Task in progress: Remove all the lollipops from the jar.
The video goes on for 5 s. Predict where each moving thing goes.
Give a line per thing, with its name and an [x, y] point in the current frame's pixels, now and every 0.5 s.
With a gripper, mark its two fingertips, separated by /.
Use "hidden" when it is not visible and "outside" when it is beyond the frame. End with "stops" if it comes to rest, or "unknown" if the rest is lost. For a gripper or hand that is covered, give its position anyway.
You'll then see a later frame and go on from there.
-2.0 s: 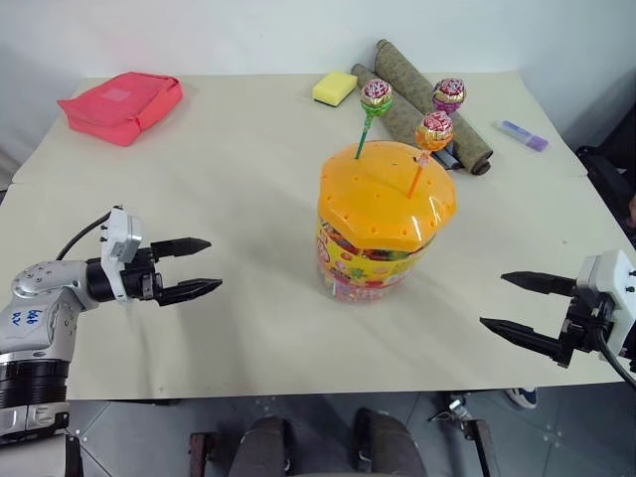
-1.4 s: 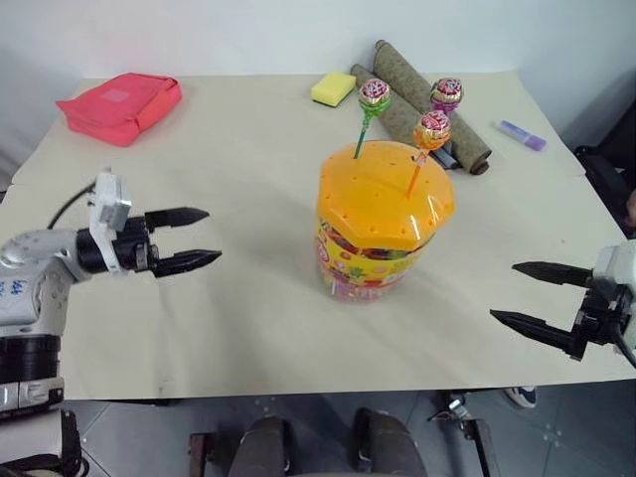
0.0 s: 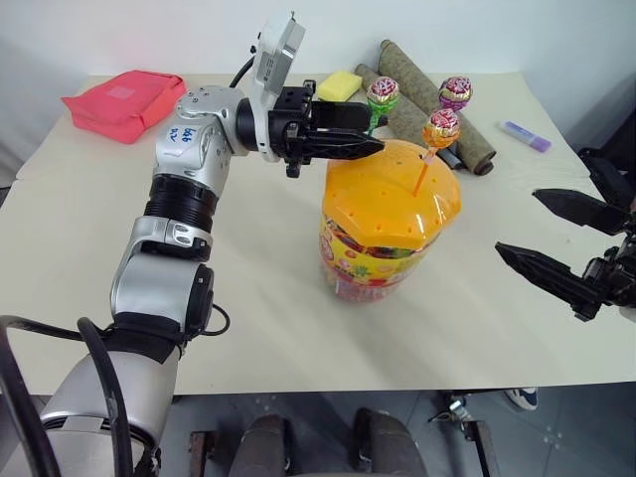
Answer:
green lollipop: [379, 113] [382, 64] [259, 105] [229, 165] [198, 225] [202, 221] stops
orange lollipop: [434, 147] [434, 147] [434, 147] [434, 147] [434, 147] [434, 147] [434, 147] [434, 147] [434, 147] [439, 122] [528, 69]
left gripper: [388, 120]/[386, 146] [391, 74]/[394, 81] [266, 113]/[268, 117] [238, 179]/[240, 183] [209, 244]/[212, 248] [157, 197]/[191, 222] [229, 146]/[249, 184] [252, 150]/[250, 204] [242, 170]/[240, 222] [236, 175]/[234, 227] [235, 175]/[233, 227]
right gripper: [532, 193]/[495, 244] [536, 182]/[501, 235] [555, 191]/[529, 243] [550, 195]/[523, 246] [545, 200]/[517, 249] [552, 192]/[521, 241] [559, 169]/[527, 225] [457, 142]/[425, 206] [415, 149]/[397, 192] [402, 129]/[396, 144] [494, 54]/[488, 64]

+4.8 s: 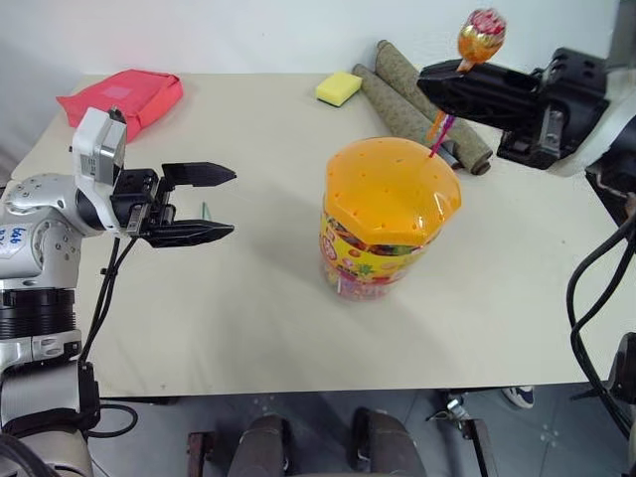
orange lollipop: [468, 67] [618, 72] [575, 207] [541, 270] [526, 278] [524, 279] [521, 278] [520, 277] [521, 278] [522, 279] [518, 276]
purple lollipop: [454, 111] [451, 111] [448, 111] [446, 111] [446, 111] [446, 111] [441, 111] [440, 110] [498, 111] [569, 111] [592, 196]
left gripper: [237, 176]/[235, 229] [233, 174]/[231, 225] [221, 182]/[219, 232] [214, 194]/[211, 245] [212, 198]/[209, 251] [213, 186]/[211, 240] [206, 164]/[204, 222] [200, 158]/[199, 217] [202, 157]/[200, 216] [205, 158]/[203, 216] [213, 161]/[208, 219]
right gripper: [421, 72]/[416, 81] [602, 29]/[595, 38] [557, 195]/[553, 200] [527, 268]/[523, 271] [549, 262]/[524, 273] [548, 186]/[511, 218] [454, 130]/[429, 170] [412, 114]/[401, 135] [464, 112]/[458, 125] [534, 112]/[530, 120] [567, 195]/[563, 199]

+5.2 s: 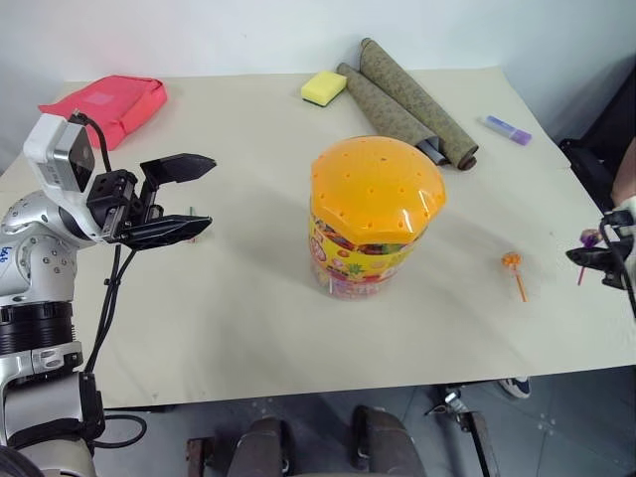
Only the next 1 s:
purple lollipop: [587, 252] [555, 250] [561, 255]
left gripper: [217, 163]/[212, 221] [216, 172]/[222, 220] [216, 190]/[230, 229]
right gripper: [569, 250]/[565, 253] [548, 248]/[544, 252] [548, 221]/[517, 239]

